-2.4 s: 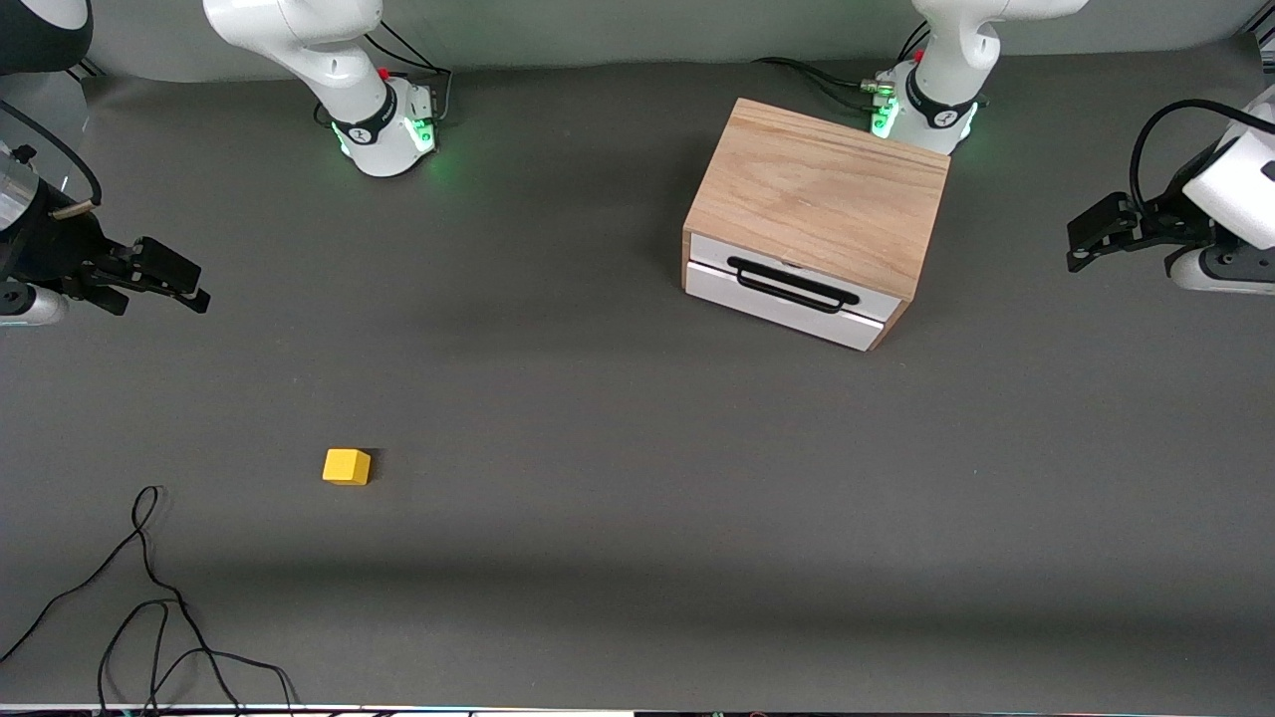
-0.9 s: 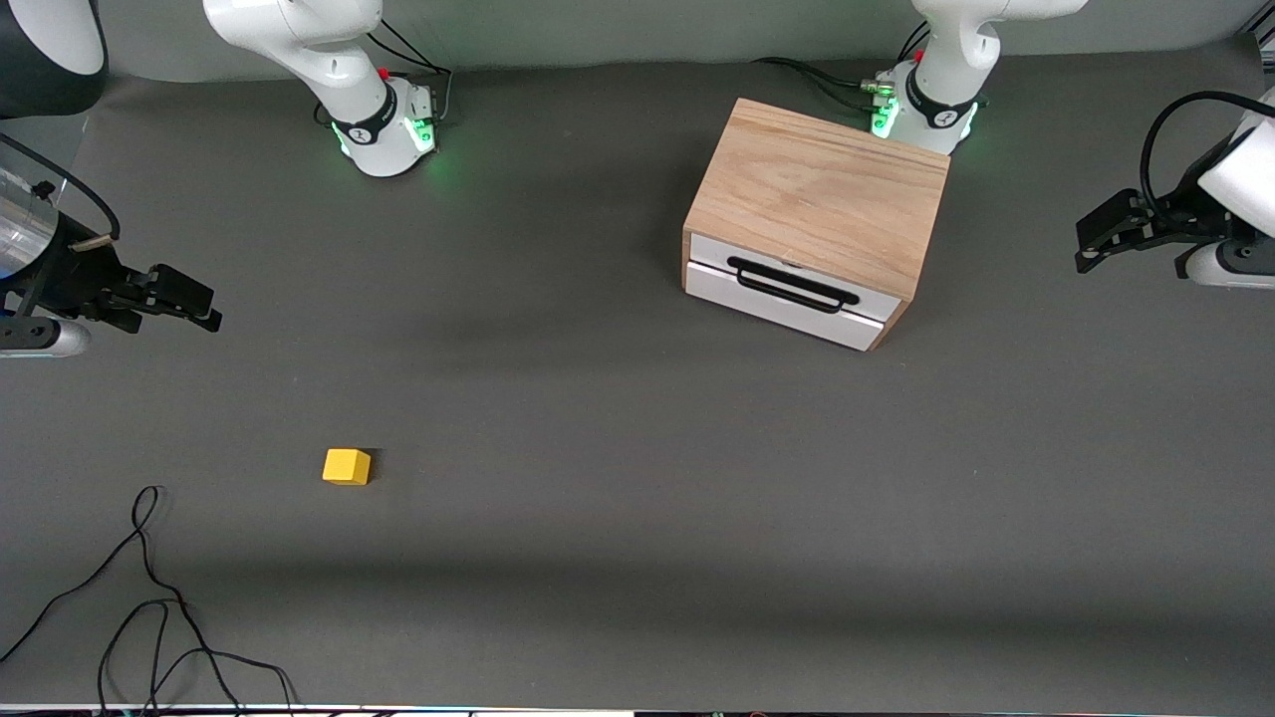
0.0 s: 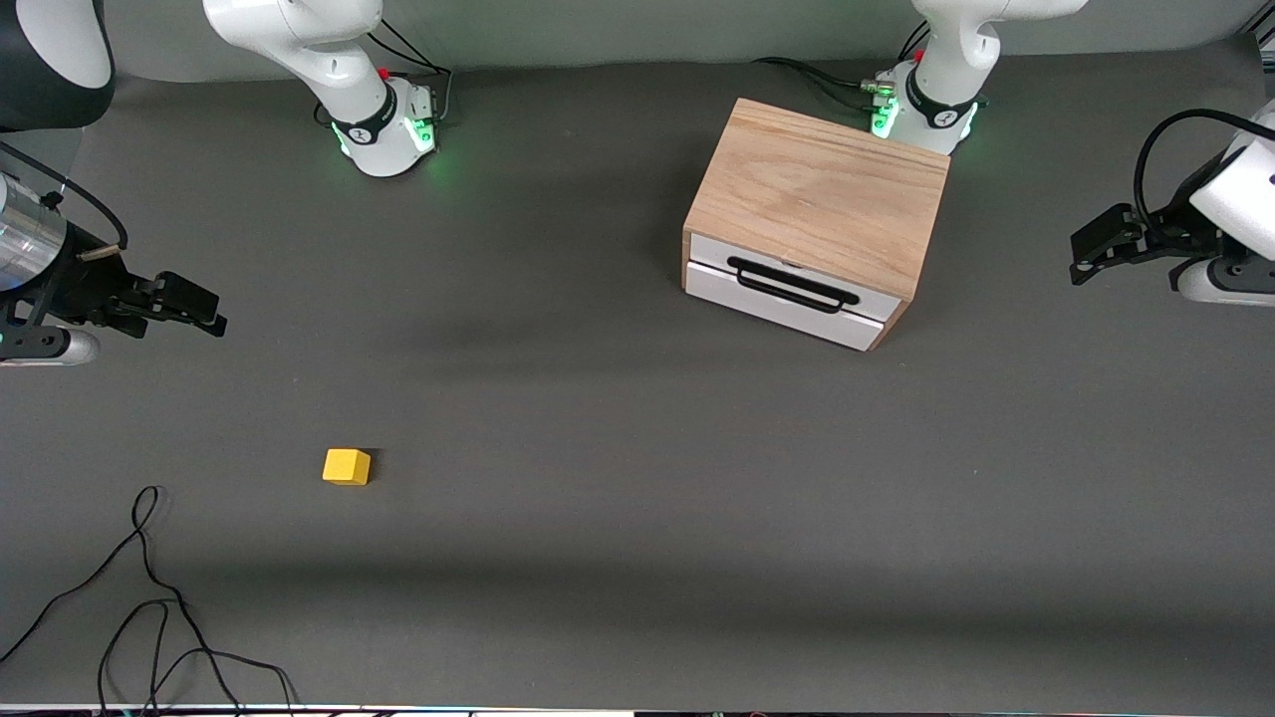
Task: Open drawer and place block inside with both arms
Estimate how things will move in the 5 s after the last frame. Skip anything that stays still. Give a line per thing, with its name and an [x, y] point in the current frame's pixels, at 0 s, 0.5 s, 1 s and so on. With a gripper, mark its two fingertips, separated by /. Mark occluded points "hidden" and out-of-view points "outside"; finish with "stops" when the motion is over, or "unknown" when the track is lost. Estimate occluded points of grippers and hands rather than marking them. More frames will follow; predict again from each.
white drawer with black handle: [793, 281] [793, 281] [793, 281] [793, 281] [793, 281] [793, 281] [793, 281] [791, 285] [788, 293] [785, 301] [783, 307]
robot's left gripper: [1077, 277]/[1170, 282] [974, 303]/[1058, 299] [839, 332]/[895, 287] [805, 352]/[839, 296] [800, 344]/[830, 291] [789, 350]/[817, 300] [786, 346]/[813, 298] [782, 355]/[808, 307] [777, 374]/[804, 325] [777, 394]/[805, 345] [782, 409]/[809, 358]

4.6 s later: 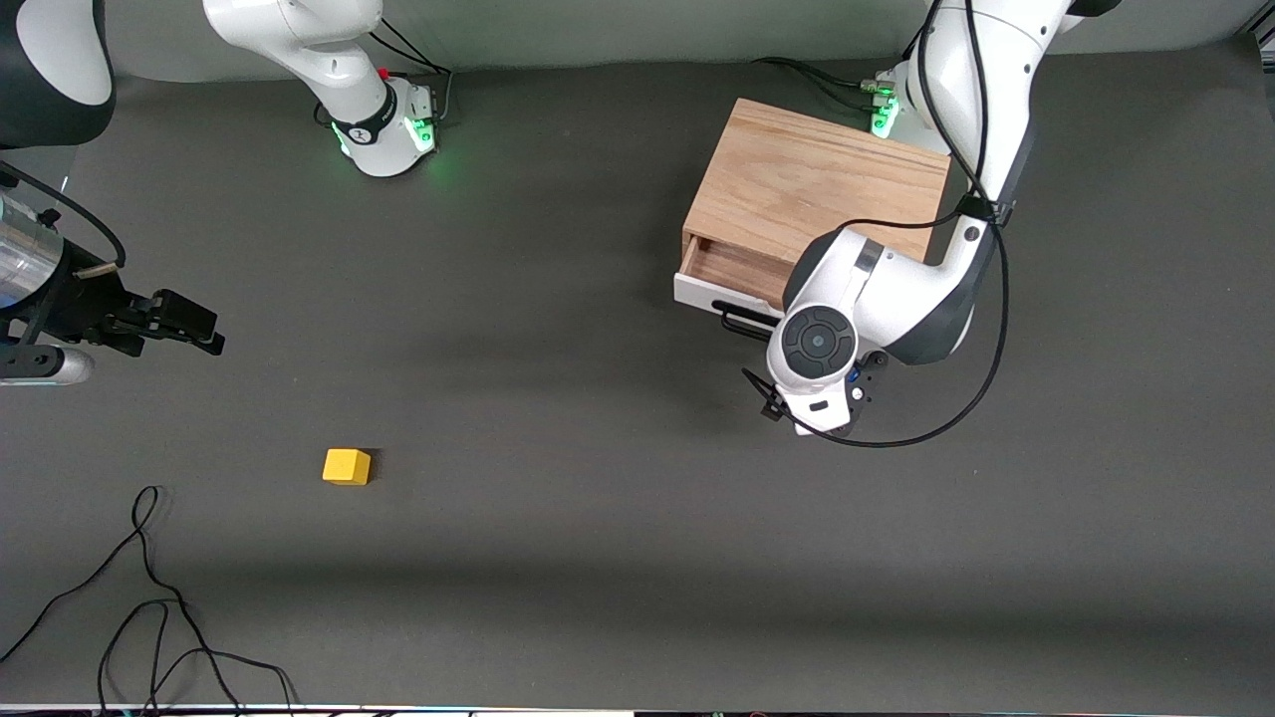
yellow block: [347, 466] [347, 466] [347, 466] [347, 466] [347, 466] [347, 466] [347, 466] [353, 462] [384, 442] [449, 406] [614, 327]
robot's left gripper: [778, 399]/[806, 349] [782, 408]/[810, 358] [809, 395]/[841, 338] [906, 346]/[973, 303] [1024, 313]/[1115, 305] [1027, 294]/[1117, 293] [1067, 281]/[1161, 287] [1086, 284]/[1181, 291] [1092, 281]/[1187, 293] [1090, 269]/[1185, 281] [1091, 268]/[1185, 279]
robot's right gripper: [144, 349]/[218, 348] [144, 349]/[218, 348] [143, 349]/[217, 348] [146, 357]/[219, 356] [191, 410]/[259, 410] [276, 480]/[334, 481] [315, 472]/[368, 474] [329, 467]/[369, 469] [343, 462]/[375, 463] [413, 406]/[450, 411] [632, 301]/[672, 306]

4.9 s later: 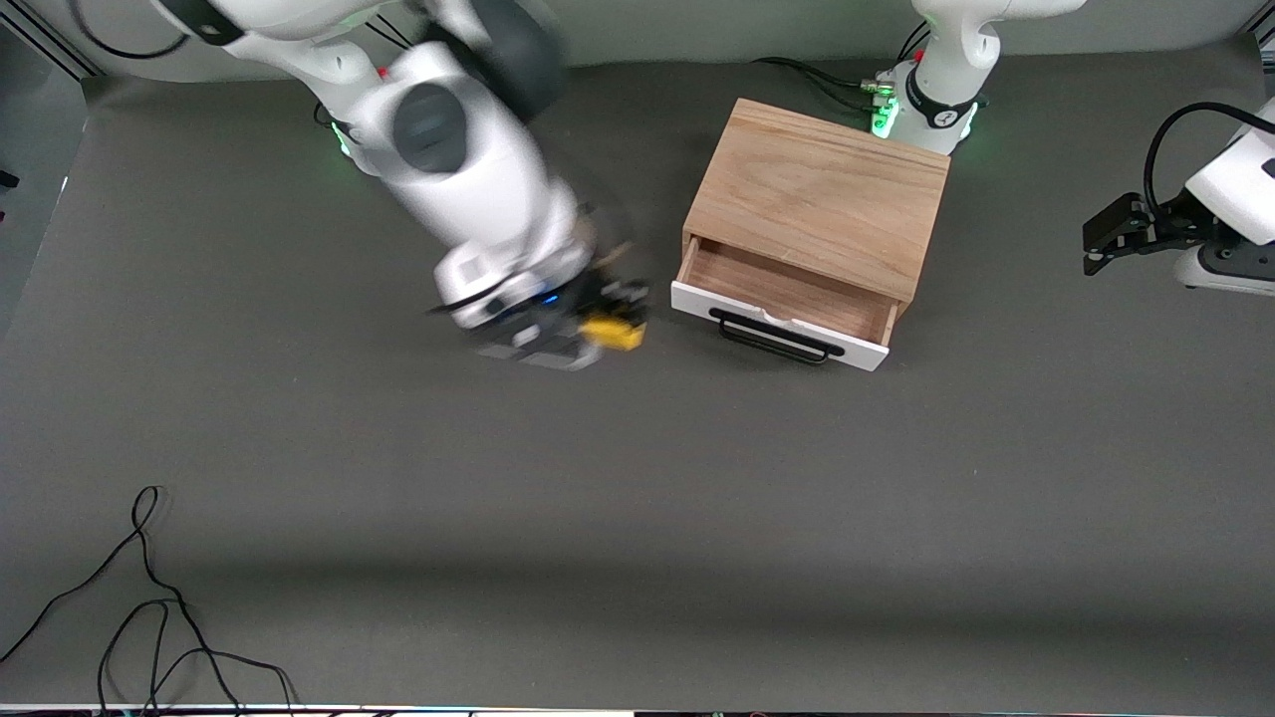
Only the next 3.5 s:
yellow block: [614, 327] hidden hidden hidden [731, 281] stops
robot's right gripper: [591, 319]/[631, 326] [703, 284]/[739, 288] [717, 271]/[752, 277] [716, 271]/[750, 277] [710, 277]/[745, 284] [694, 286]/[754, 300] [509, 348]/[578, 366] [171, 393]/[239, 406]

